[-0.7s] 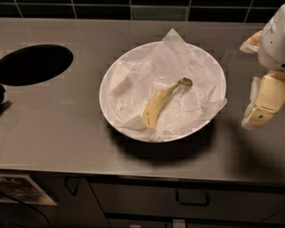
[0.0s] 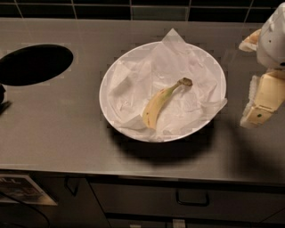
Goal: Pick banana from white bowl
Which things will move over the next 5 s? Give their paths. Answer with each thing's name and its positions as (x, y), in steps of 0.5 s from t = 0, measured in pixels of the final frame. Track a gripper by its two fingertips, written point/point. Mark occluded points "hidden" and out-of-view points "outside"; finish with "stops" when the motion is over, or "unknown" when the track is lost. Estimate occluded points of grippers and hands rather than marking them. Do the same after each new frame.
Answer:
robot gripper: (240, 48)/(244, 126) (221, 43)/(230, 119) (208, 41)/(222, 117) (191, 43)/(213, 117) (160, 49)/(195, 118) (147, 53)/(183, 116) (145, 56)/(182, 115) (144, 63)/(176, 111) (143, 76)/(166, 107) (142, 87)/(159, 107) (139, 92)/(155, 111)

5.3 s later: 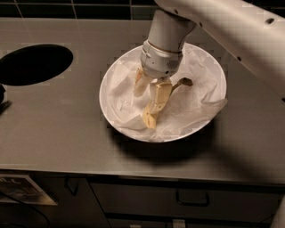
yellow banana: (160, 102) (160, 102) (160, 102) (160, 102) (160, 102) (160, 102) (160, 102) (157, 103) (155, 105) (161, 102) (168, 98)
robot gripper: (137, 95)/(153, 113) (137, 96)/(154, 114) (137, 96)/(154, 114) (139, 97)/(157, 114) (142, 98)/(159, 116) (142, 102)/(159, 117) (142, 106)/(159, 118) (143, 105)/(156, 117) (144, 105)/(152, 116) (148, 98)/(158, 111) (153, 90)/(165, 106)

